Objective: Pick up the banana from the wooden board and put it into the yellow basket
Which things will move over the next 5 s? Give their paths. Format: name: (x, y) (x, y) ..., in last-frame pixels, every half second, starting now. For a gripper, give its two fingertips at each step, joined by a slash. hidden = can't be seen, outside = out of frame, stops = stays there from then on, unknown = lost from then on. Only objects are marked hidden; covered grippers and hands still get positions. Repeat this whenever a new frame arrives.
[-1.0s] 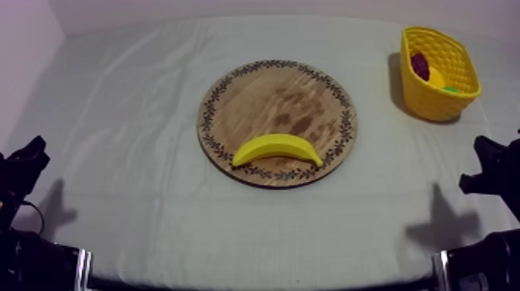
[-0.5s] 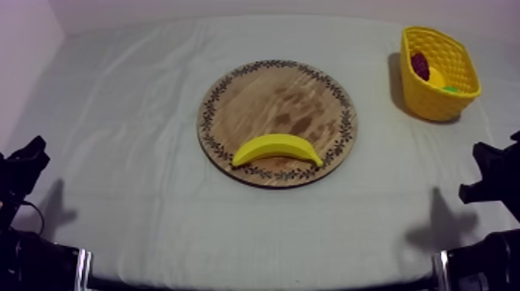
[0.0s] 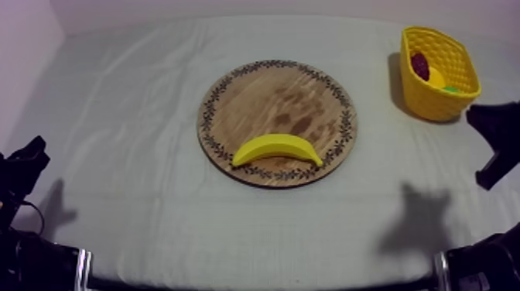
yellow banana: (277, 148) (277, 148) (277, 148) (277, 148) (277, 148) (277, 148) (277, 148) (275, 141) (324, 81) (393, 34) (446, 33)
robot's right gripper: (478, 125)/(481, 122) (423, 59)/(426, 52) (313, 67)/(316, 58) (317, 127)/(319, 96) (314, 167)/(314, 102) (293, 165)/(298, 109) (280, 163)/(287, 115) (278, 143)/(282, 122) (324, 91)/(330, 70) (401, 23)/(412, 12) (455, 30)/(466, 23)

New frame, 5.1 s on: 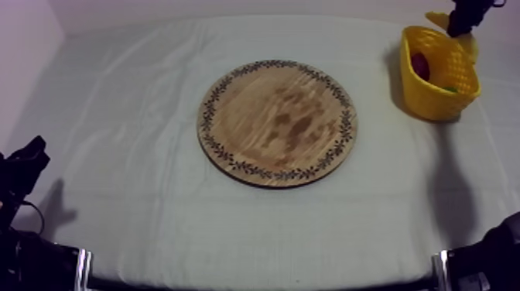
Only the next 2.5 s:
yellow banana: (457, 33) (439, 67) (440, 70) stops
robot's right gripper: (454, 35)/(466, 27) (445, 52)/(463, 39) (455, 52)/(457, 50) (477, 97)/(477, 97) (493, 147)/(493, 146) (488, 149)/(489, 149)

